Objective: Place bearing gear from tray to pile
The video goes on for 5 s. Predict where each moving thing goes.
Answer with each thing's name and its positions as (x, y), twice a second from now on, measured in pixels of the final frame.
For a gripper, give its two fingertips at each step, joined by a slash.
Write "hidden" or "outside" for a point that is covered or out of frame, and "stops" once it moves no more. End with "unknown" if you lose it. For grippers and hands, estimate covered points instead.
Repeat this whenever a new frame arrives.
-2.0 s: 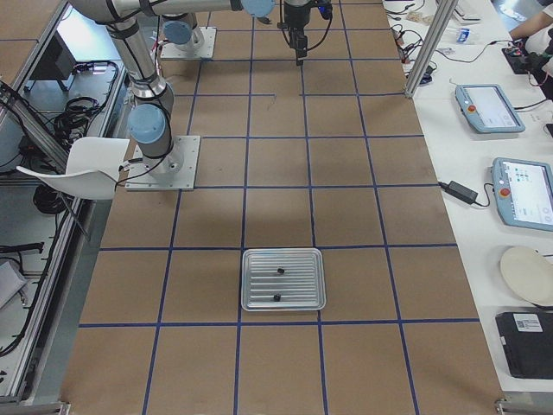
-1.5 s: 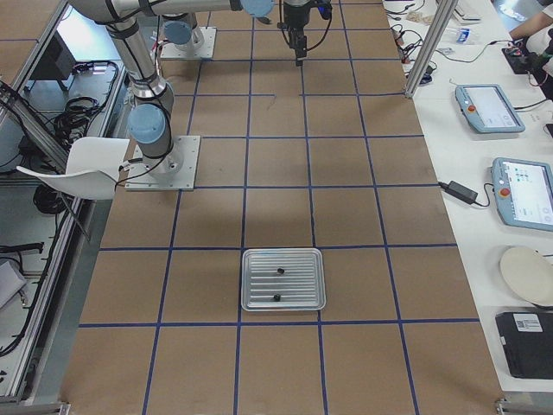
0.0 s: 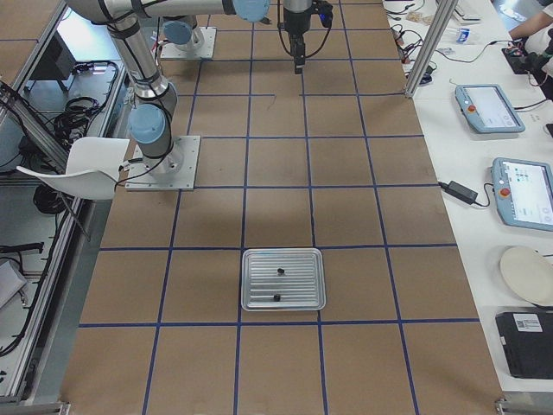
small black bearing gear: (281, 271) (282, 271) (282, 271) (283, 271) (283, 271) (283, 271) (283, 271) (283, 271) (283, 271) (287, 266) (306, 246)
robot's right gripper: (294, 56)/(298, 73) (304, 114)/(303, 134) (304, 189)/(301, 214) (295, 240)/(295, 267) (283, 254)/(283, 280) (281, 259)/(281, 277) (285, 261)/(285, 278) (289, 265)/(289, 279) (288, 268)/(288, 278) (288, 271)/(288, 275) (302, 243)/(303, 246)

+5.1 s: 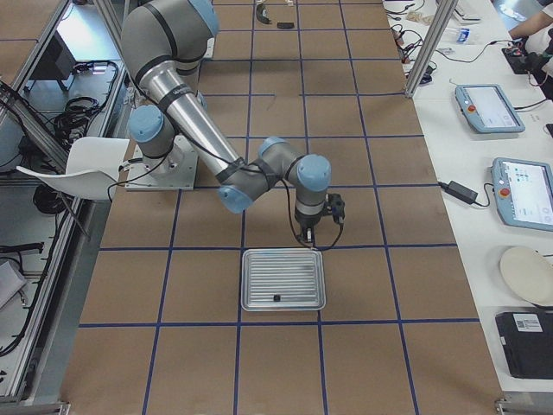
small black bearing gear: (308, 244) (321, 157) (312, 106) (304, 92) (297, 85) hidden hidden hidden (293, 82) stops
robot's left gripper: outside outside outside outside outside outside outside/(297, 5) (302, 30)/(303, 42) (299, 58)/(299, 70) (293, 67)/(293, 79) (293, 72)/(293, 81)
robot's right gripper: (306, 235)/(306, 238) (323, 154)/(324, 157) (312, 102)/(312, 104) (300, 84)/(300, 86) (297, 79)/(298, 81) (301, 77)/(302, 87) (320, 104)/(321, 121) (314, 166)/(320, 188) (289, 228)/(304, 250) (270, 262)/(295, 276) (269, 281)/(296, 289)

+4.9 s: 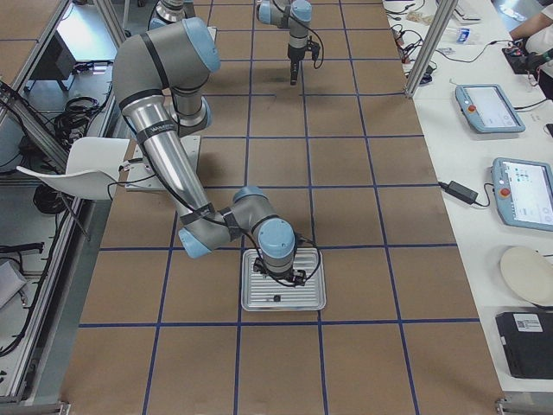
small black bearing gear: (293, 82) (295, 78) (297, 74) (299, 71) hidden hidden hidden hidden hidden hidden hidden
small black bearing gear: (276, 298) (276, 298) (276, 298) (278, 297) (284, 290) (290, 262) (296, 193) (303, 124) (297, 94) (285, 88) (282, 86)
robot's left gripper: (293, 72)/(293, 80) (294, 74)/(294, 81) (294, 75)/(294, 78) (301, 54)/(301, 57) (308, 15)/(308, 18) outside outside/(291, 1) (285, 6)/(285, 8) (283, 9)/(282, 11) (285, 4)/(283, 11) outside
robot's right gripper: (268, 278)/(295, 286) (271, 291)/(298, 298) (271, 293)/(295, 299) (273, 296)/(288, 299) (276, 297)/(283, 300) (300, 260)/(306, 264) (323, 184)/(327, 189) (317, 114)/(319, 118) (291, 85)/(292, 88) (284, 81)/(286, 86) (300, 72)/(305, 85)

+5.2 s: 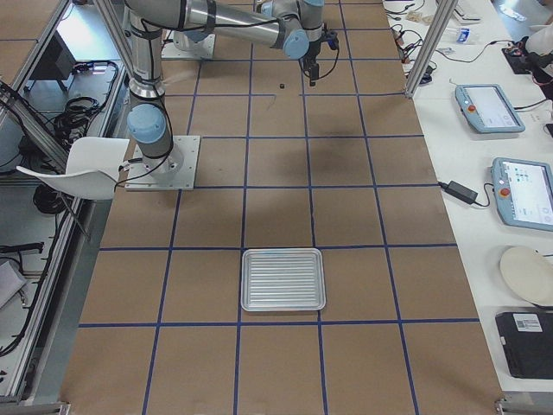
robot's left gripper: outside outside/(303, 3) (307, 13)/(305, 23) (298, 36)/(297, 47) (289, 55)/(288, 67) (285, 65)/(286, 78) (283, 72)/(284, 84) (282, 76)/(282, 85) (281, 78)/(282, 86) (281, 80)/(281, 84) (287, 71)/(288, 74)
robot's right gripper: (306, 70)/(312, 84) (304, 47)/(309, 63) (301, 47)/(305, 64) (299, 50)/(301, 66) stops

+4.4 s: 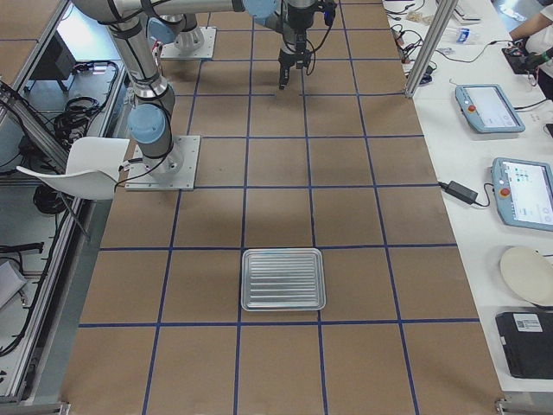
robot's left gripper: (281, 79)/(281, 85) (284, 76)/(284, 79) (298, 41)/(299, 45) (303, 3)/(304, 6) outside outside (287, 1)/(286, 3) (283, 4)/(282, 6) (282, 5)/(282, 7) (283, 3)/(282, 8) outside

